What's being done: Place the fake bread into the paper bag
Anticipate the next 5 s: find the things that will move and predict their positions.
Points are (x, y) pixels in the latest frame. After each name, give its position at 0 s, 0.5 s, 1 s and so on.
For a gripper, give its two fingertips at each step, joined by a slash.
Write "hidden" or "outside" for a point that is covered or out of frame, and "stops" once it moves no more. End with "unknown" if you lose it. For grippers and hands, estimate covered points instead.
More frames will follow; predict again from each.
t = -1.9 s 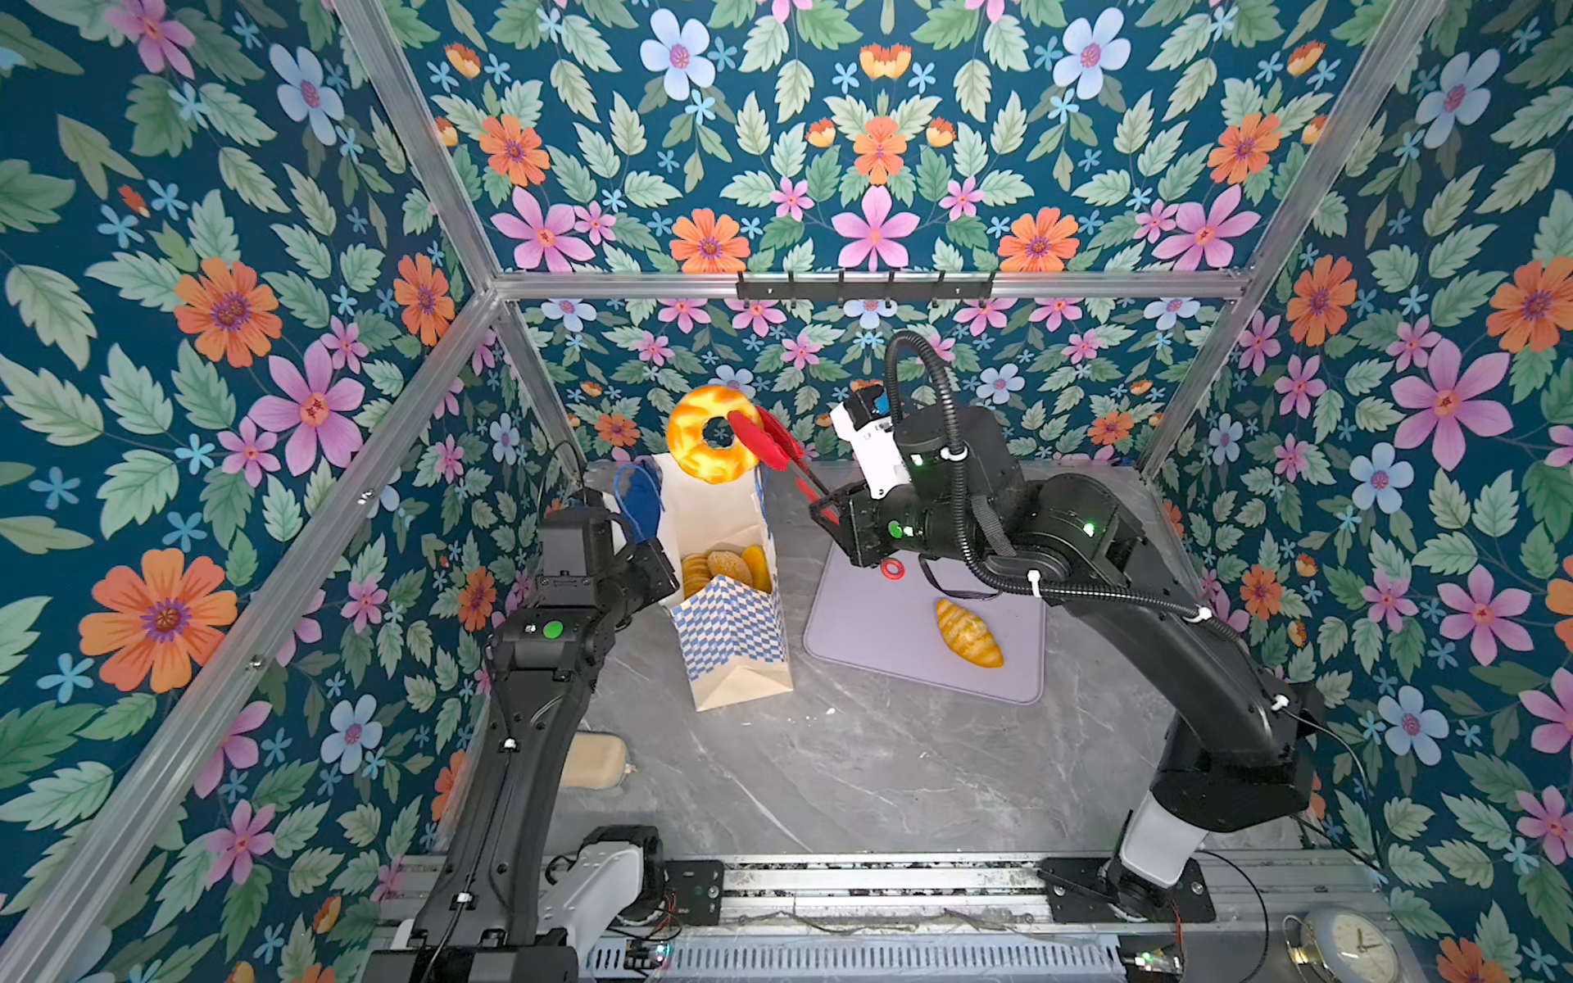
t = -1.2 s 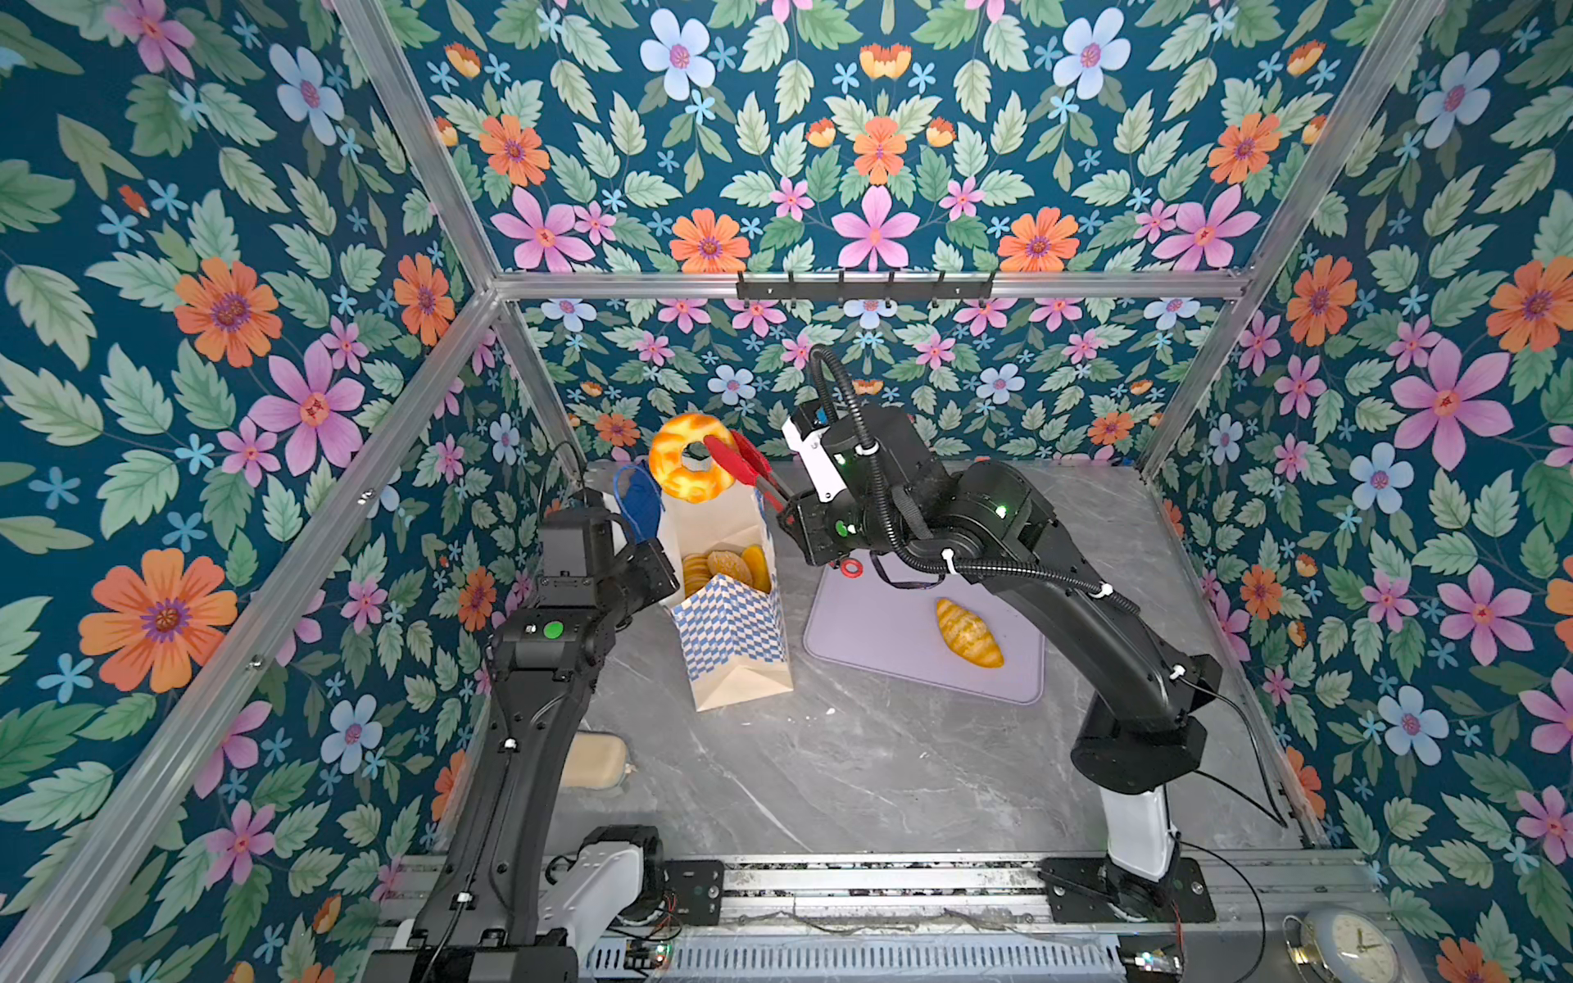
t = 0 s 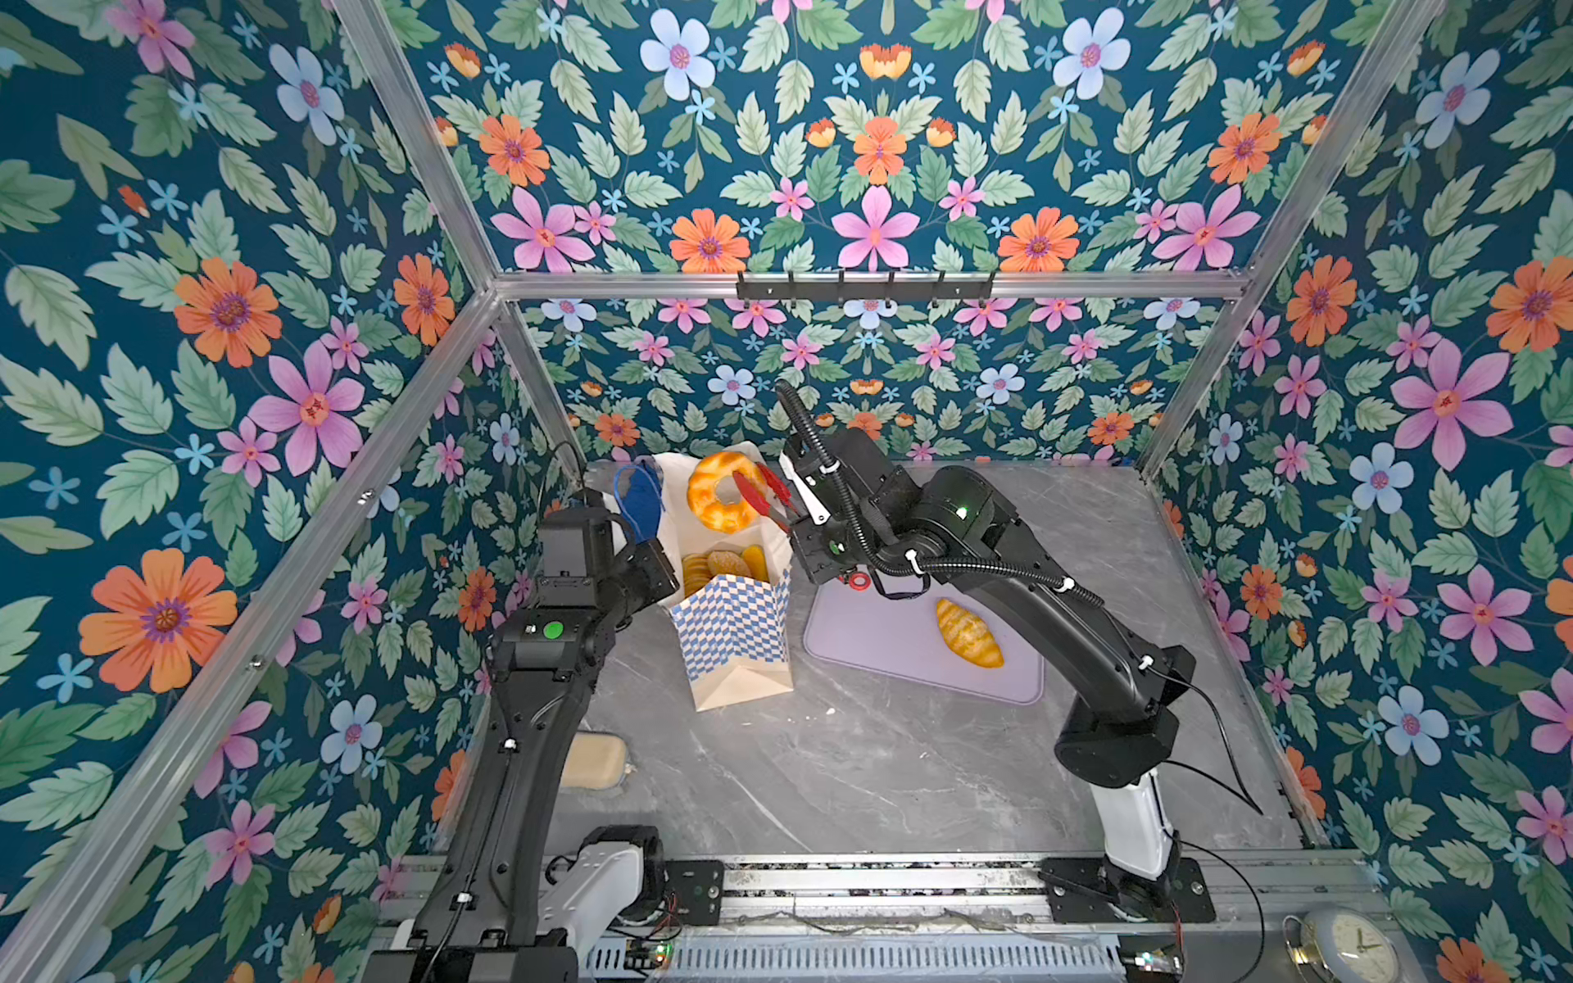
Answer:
ring-shaped fake bread: (728, 491) (728, 550) (710, 543) stops
red tongs: (794, 519) (796, 516) (805, 502) (865, 488) (959, 474) (1015, 548) (1019, 603) (999, 637) (982, 658) (972, 645) (969, 628)
right gripper: (794, 536)/(814, 523) (789, 538)/(821, 521) (796, 528)/(831, 510) (855, 517)/(890, 503) (949, 506)/(981, 496) (1000, 568)/(1032, 561) (1003, 616)/(1033, 608) (986, 646)/(1016, 636) (965, 665)/(995, 653) (954, 650)/(984, 640) (950, 632)/(982, 624)

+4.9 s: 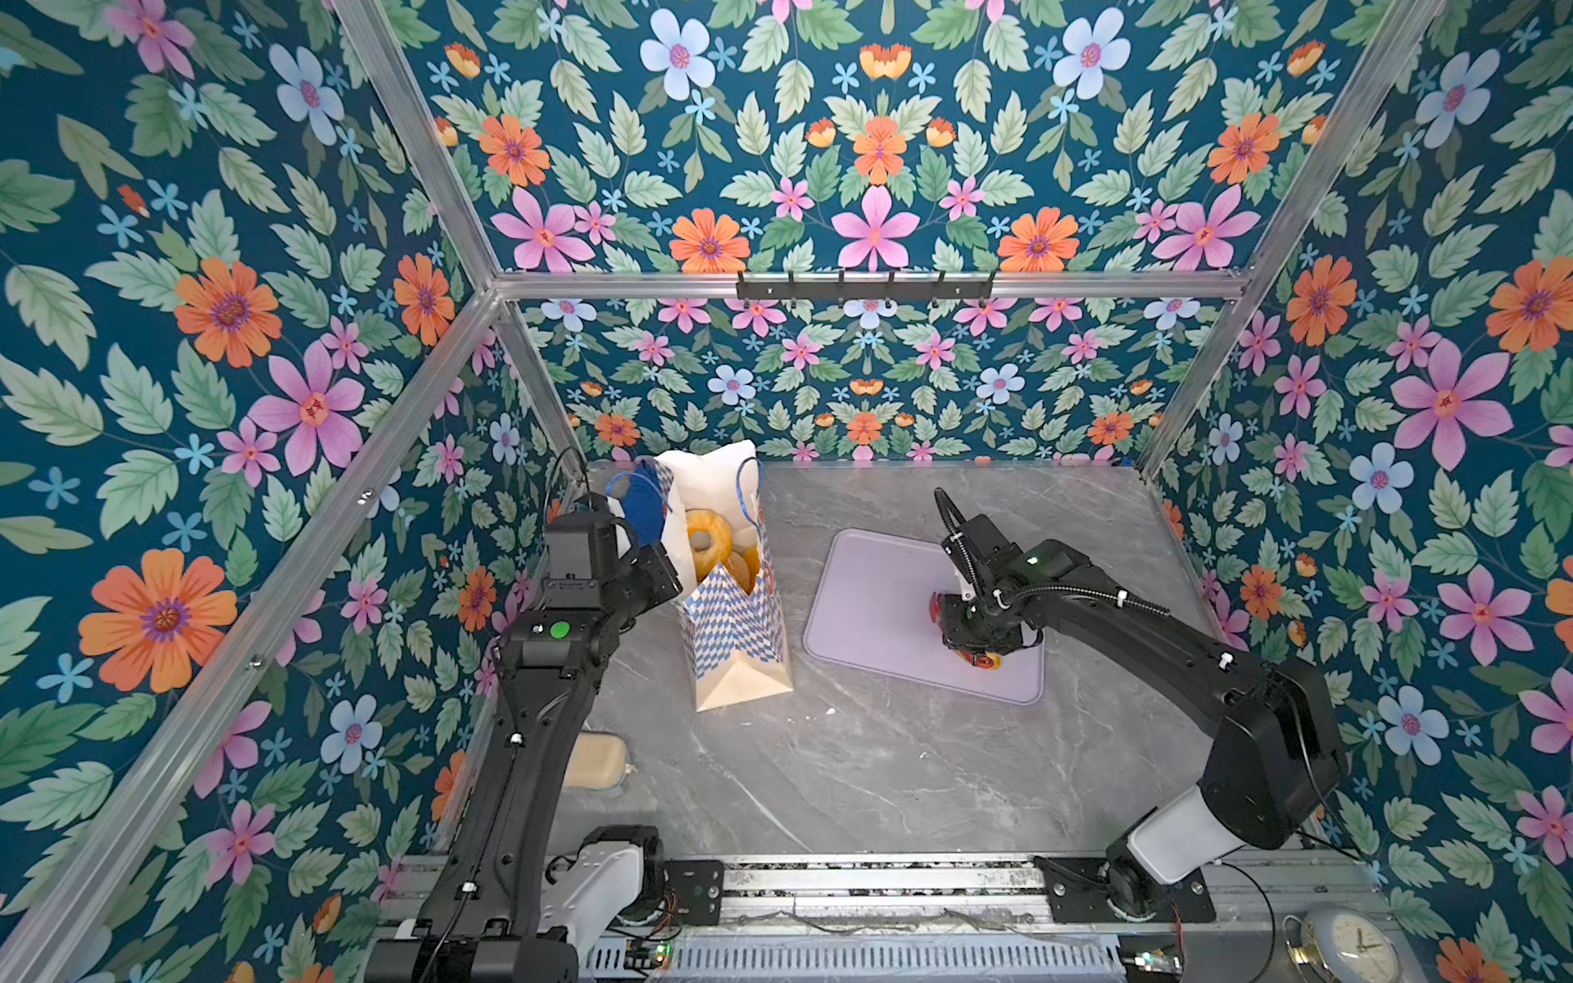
fake croissant: (968, 632) (967, 632) (966, 632) (966, 632) (966, 632) (966, 632) (966, 632) (966, 632) (964, 628) (963, 597) (950, 550)
red tongs: (966, 629) (982, 626) (997, 622) (1001, 630) (1002, 641) (1003, 651) (993, 650) (983, 649) (979, 643) (984, 618) (982, 580)
right gripper: (946, 632)/(978, 624) (965, 633)/(996, 623) (984, 634)/(1014, 622) (989, 641)/(1018, 629) (990, 650)/(1018, 638) (991, 659)/(1018, 646) (981, 657)/(1008, 645) (971, 656)/(998, 644) (970, 650)/(991, 640) (979, 627)/(998, 617) (977, 594)/(996, 584)

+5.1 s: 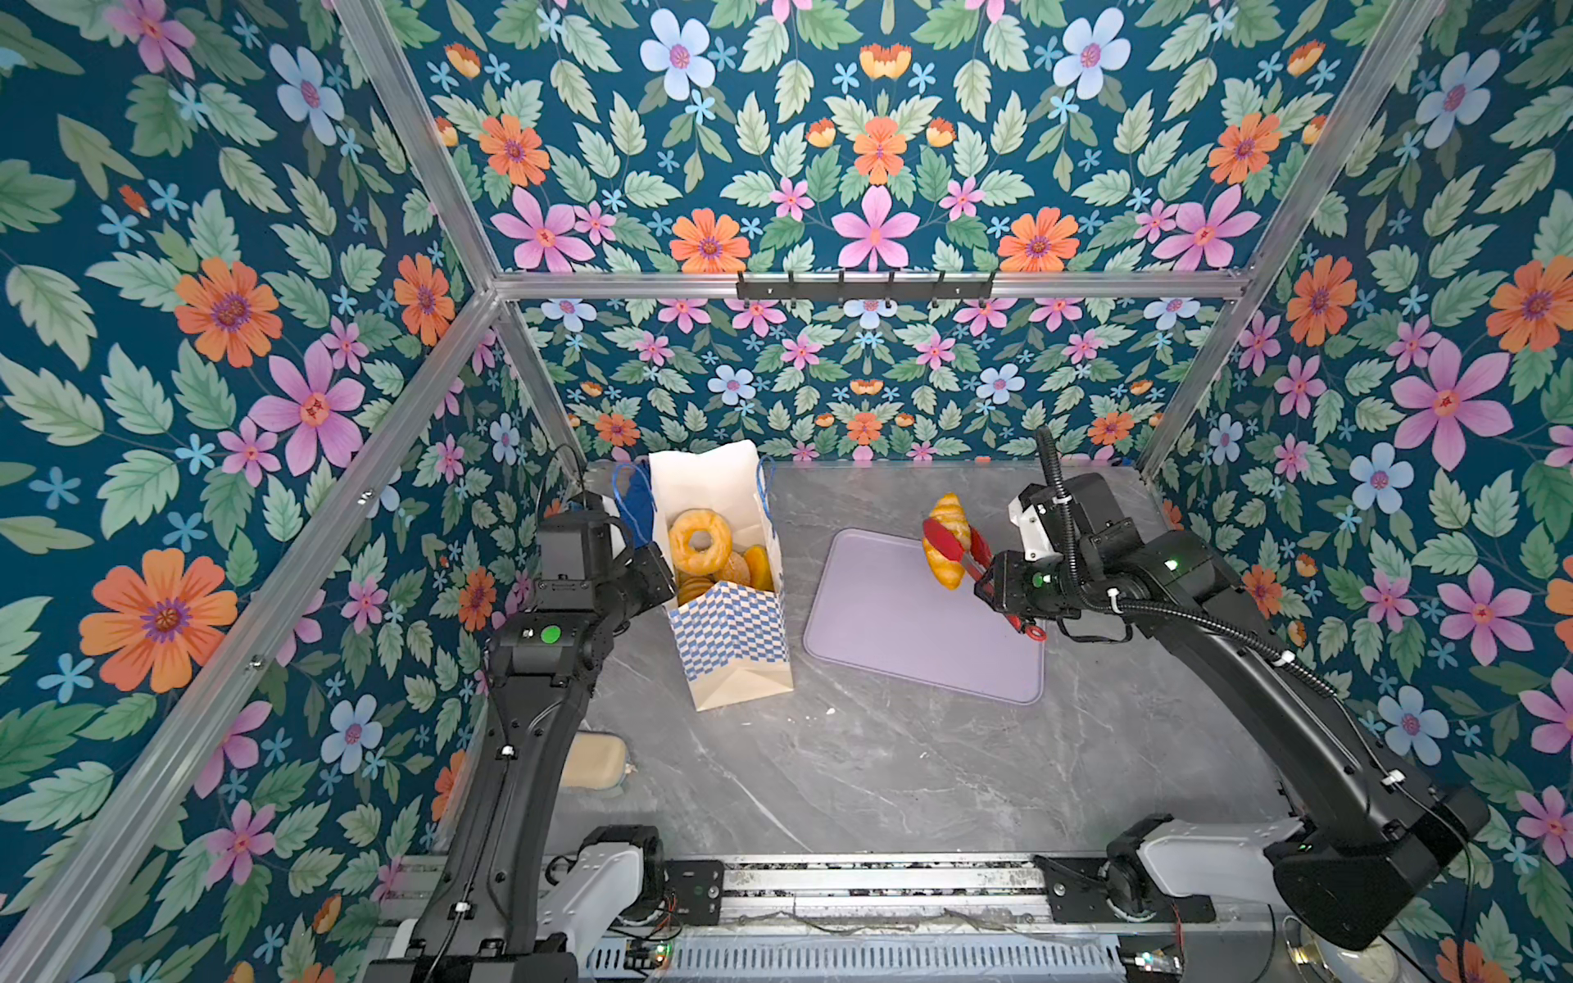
fake croissant: (946, 541) (917, 496) (855, 457) (767, 445) (744, 450) (744, 462) (746, 474) (747, 487) stops
red tongs: (981, 573) (961, 536) (914, 504) (830, 489) (800, 491) (796, 497) (795, 506) (794, 514) stops
right gripper: (976, 587)/(995, 578) (959, 553)/(978, 543) (917, 526)/(936, 514) (835, 512)/(854, 499) (805, 511)/(824, 498) (797, 517)/(817, 505) (795, 524)/(815, 512) (794, 532)/(814, 520) (788, 539)/(808, 527) stops

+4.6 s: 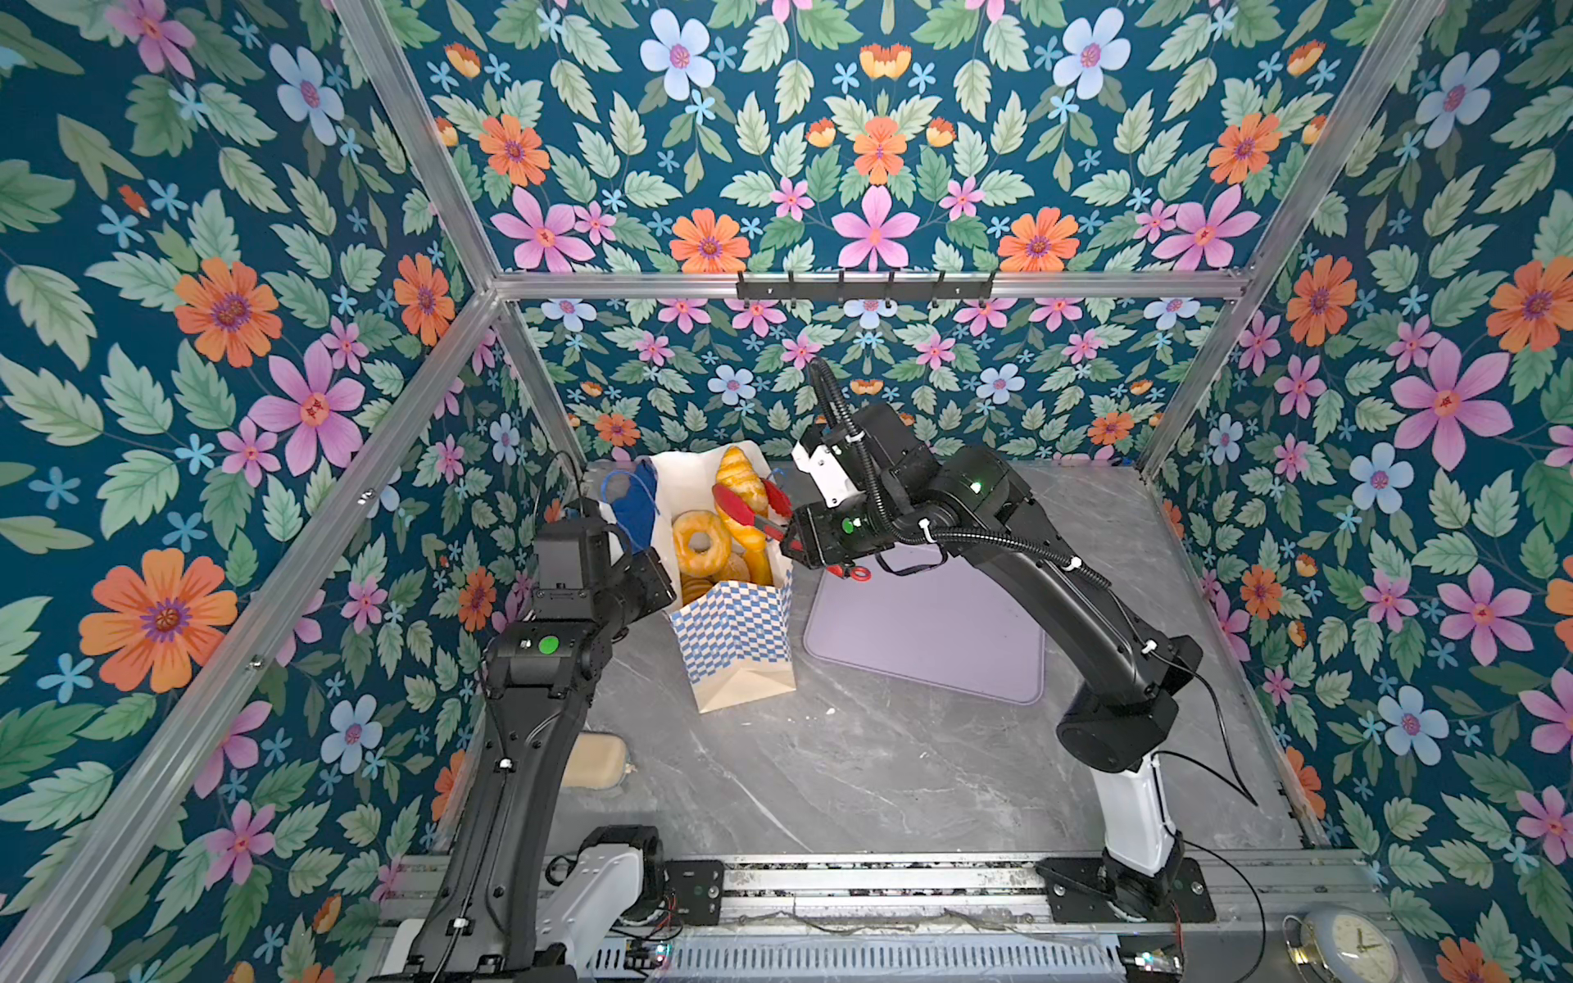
fake croissant: (740, 494) (736, 488) (732, 483) (727, 483) (718, 492) (710, 502) (710, 531) (712, 566) (713, 580) stops
red tongs: (789, 521) (788, 517) (787, 513) (782, 515) (769, 523) (757, 532) (760, 526) (767, 517) (777, 504) (839, 501) (932, 504)
right gripper: (782, 541)/(809, 523) (783, 538)/(809, 520) (783, 535)/(809, 516) (779, 536)/(804, 516) (767, 541)/(791, 523) (755, 547)/(779, 529) (757, 543)/(782, 525) (762, 536)/(789, 517) (770, 528)/(799, 506) (831, 523)/(861, 504) (922, 523)/(951, 509)

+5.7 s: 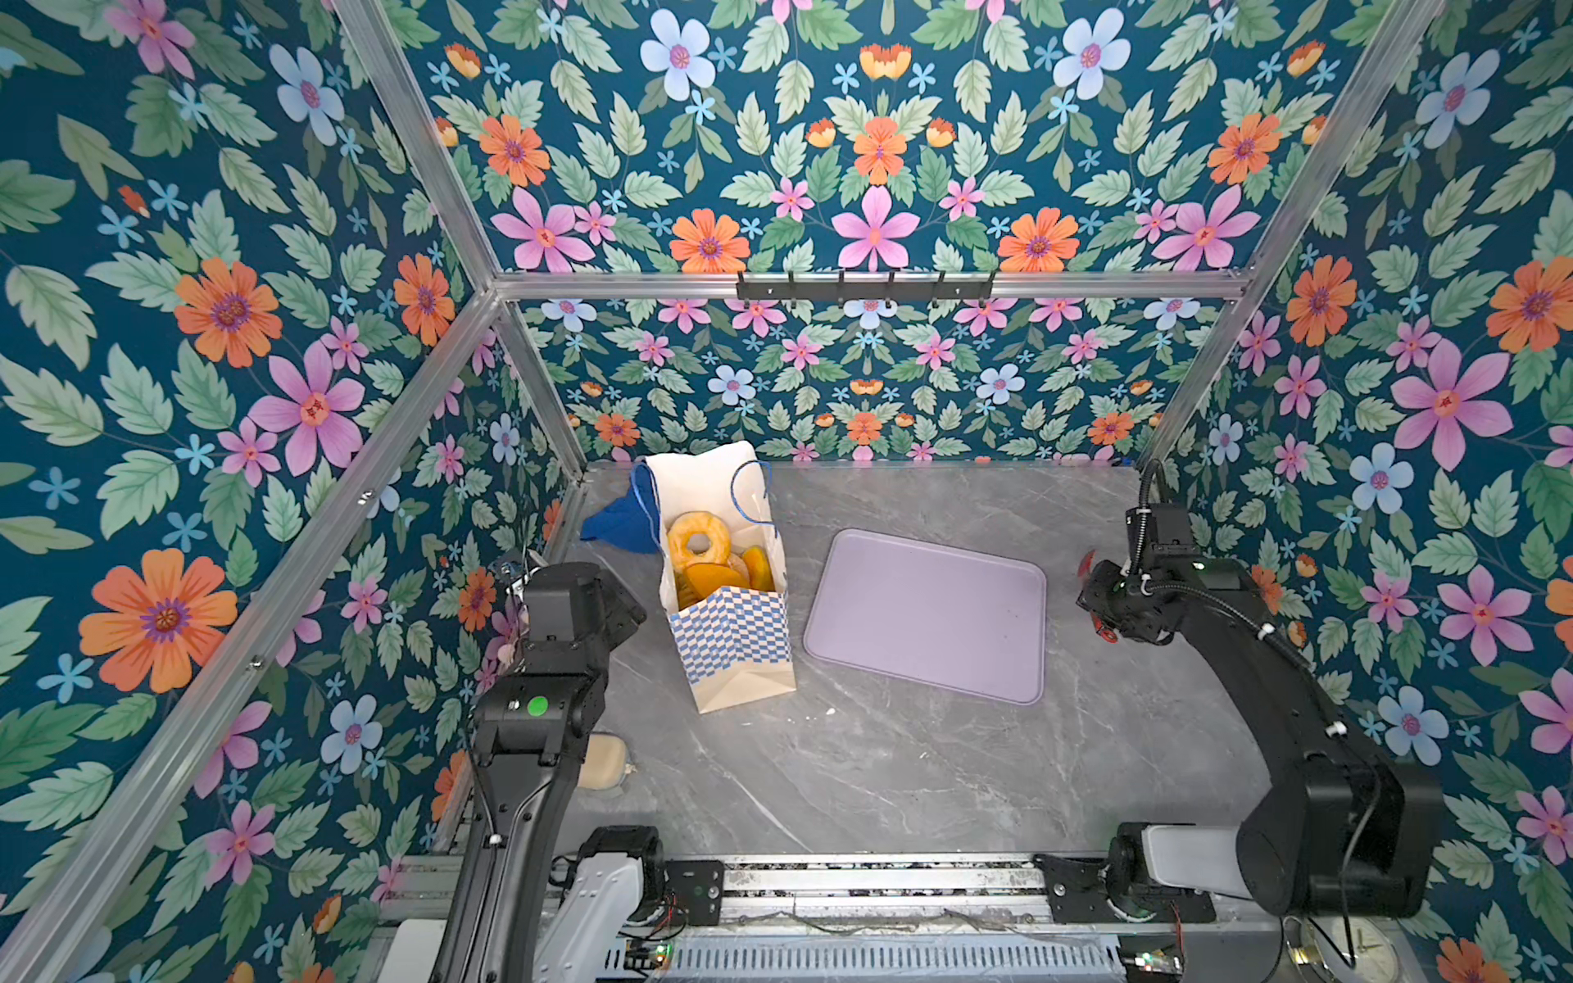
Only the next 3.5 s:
red tongs: (1104, 597) (1116, 619) (1128, 640) stops
left gripper: (605, 602)/(644, 612) (591, 580)/(632, 589) (578, 557)/(619, 567) (587, 575)/(634, 578) (602, 600)/(651, 597) (616, 600)/(667, 597) stops
right gripper: (1081, 600)/(1111, 592) (1093, 603)/(1133, 601) (1104, 606)/(1154, 611) (1107, 616)/(1161, 623) (1075, 625)/(1119, 632) (1049, 619)/(1082, 628) stops

